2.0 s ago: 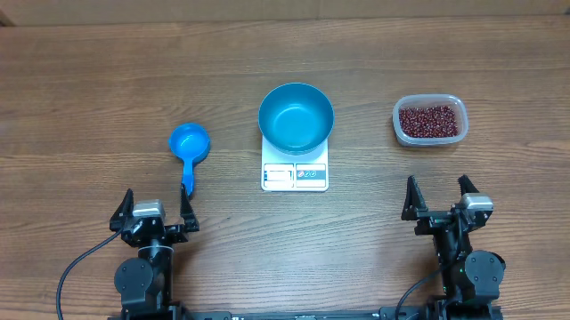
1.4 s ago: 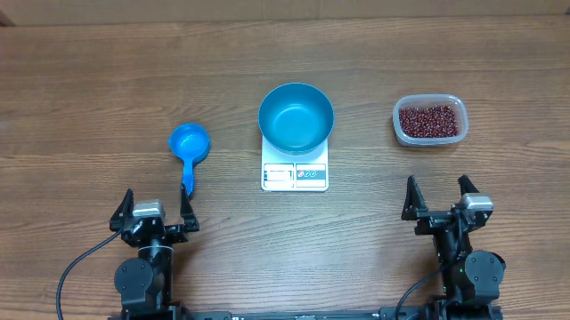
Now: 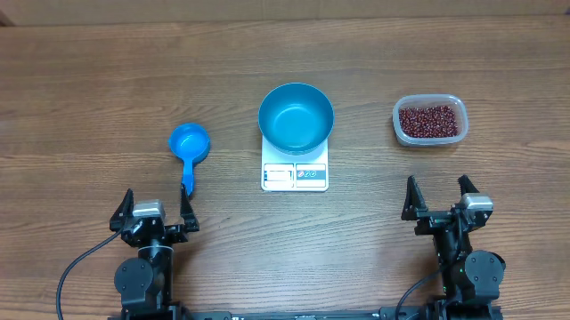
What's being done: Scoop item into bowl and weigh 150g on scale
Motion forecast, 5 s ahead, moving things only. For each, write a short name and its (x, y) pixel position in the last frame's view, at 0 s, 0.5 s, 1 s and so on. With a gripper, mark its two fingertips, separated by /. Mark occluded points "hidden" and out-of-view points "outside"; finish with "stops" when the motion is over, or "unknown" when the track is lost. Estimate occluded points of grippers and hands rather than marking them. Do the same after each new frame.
robot's left gripper: (133, 191)/(182, 186) (133, 191)/(182, 186) (133, 192)/(182, 187) (120, 189)/(174, 184) (112, 168)/(168, 162) (108, 146)/(163, 140) (133, 156)/(181, 149) (144, 162)/(188, 155) (159, 159)/(202, 154) (165, 158)/(208, 152) (157, 168)/(199, 159)

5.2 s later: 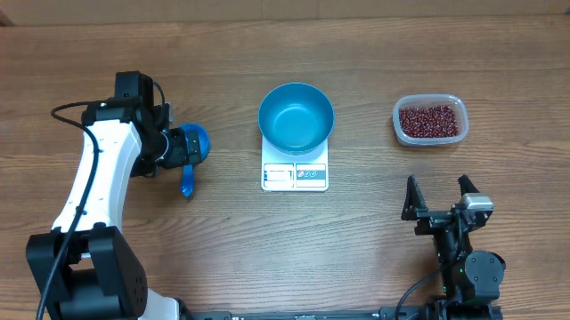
robot's left gripper: (157, 167)/(199, 158) (158, 173)/(200, 164) (162, 175)/(203, 167) (166, 172)/(206, 166) (168, 165)/(207, 162) (174, 163)/(213, 161) (179, 162)/(218, 163) (176, 166)/(215, 164) (177, 167)/(213, 165) (178, 169)/(213, 167) (181, 170)/(210, 168)

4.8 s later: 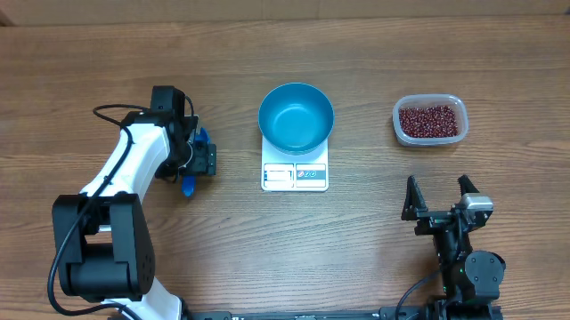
blue measuring scoop: (189, 154) (190, 154) (191, 154) (192, 154) (193, 154) (192, 152) (193, 135) (200, 101) (244, 107) (281, 122) (295, 125)
robot's left gripper: (179, 171)/(212, 169) (184, 168)/(207, 166) (187, 168)/(203, 167) (189, 168)/(201, 167) (192, 168)/(198, 168) (193, 169)/(197, 169) (183, 142)/(188, 141) (195, 105)/(199, 101) (261, 125)/(265, 121) (290, 144)/(294, 139) (297, 148)/(300, 143)

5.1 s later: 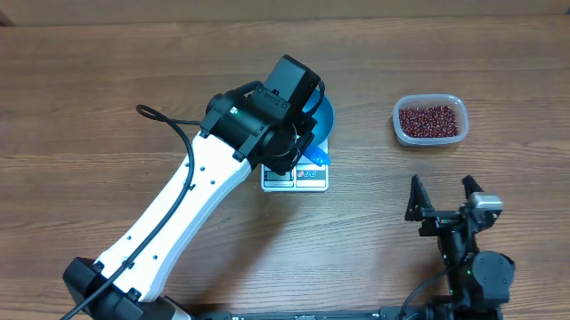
robot's left gripper: (298, 147)/(301, 142) (298, 146)/(302, 141) (298, 146)/(301, 140) (299, 141)/(300, 135) (300, 137)/(301, 131) (303, 135)/(304, 129) (305, 135)/(306, 129) (308, 135)/(309, 129) stops
robot's right gripper: (416, 178)/(464, 177) (420, 146)/(468, 146) (360, 129)/(372, 117) (353, 121)/(358, 130) (324, 132)/(333, 139) (318, 137)/(324, 140) (318, 137)/(324, 140) stops

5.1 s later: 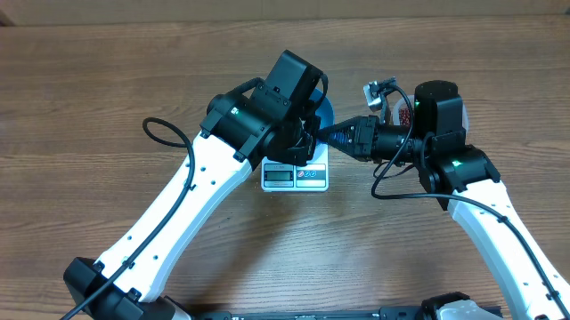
blue measuring scoop: (297, 124) (297, 124) (297, 125) (294, 125) (293, 125) (297, 120) (327, 106) (377, 95) (420, 103) (466, 99) (472, 102)
robot's left gripper: (312, 137)/(313, 131) (312, 137)/(313, 131) (310, 149)/(315, 124) (309, 161)/(318, 109) (302, 156)/(311, 104) (255, 155)/(262, 98) (219, 149)/(254, 107) (209, 150)/(257, 125) (214, 149)/(261, 126) (212, 148)/(259, 126) (208, 143)/(257, 127)
robot's right gripper: (321, 135)/(322, 136) (322, 135)/(322, 135) (322, 133)/(322, 133) (322, 135)/(322, 135) (323, 133)/(323, 133) (335, 125)/(335, 125) (354, 115)/(354, 115) (412, 98)/(412, 98) (442, 118)/(442, 118) (492, 113)/(493, 113) (467, 112)/(467, 112)

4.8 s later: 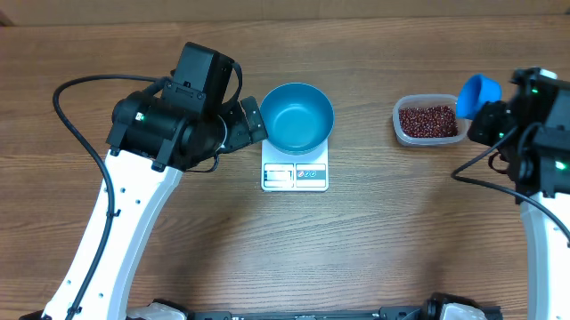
blue measuring scoop: (481, 100) (460, 105) (455, 110) (457, 106) (448, 109) (440, 113) (436, 115) (438, 118) (433, 120) (430, 121) (427, 122)
robot's left gripper: (209, 145)/(258, 126) (208, 142)/(258, 126) (210, 136)/(259, 120) stops
robot's right gripper: (483, 111)/(483, 111) (457, 116)/(458, 116) (453, 122)/(453, 122) (455, 114)/(455, 114) (442, 119)/(442, 119) (434, 126)/(434, 126) (427, 129)/(427, 129) (431, 133)/(431, 133) (426, 138)/(426, 138) (423, 139)/(423, 139) (418, 141)/(418, 141)

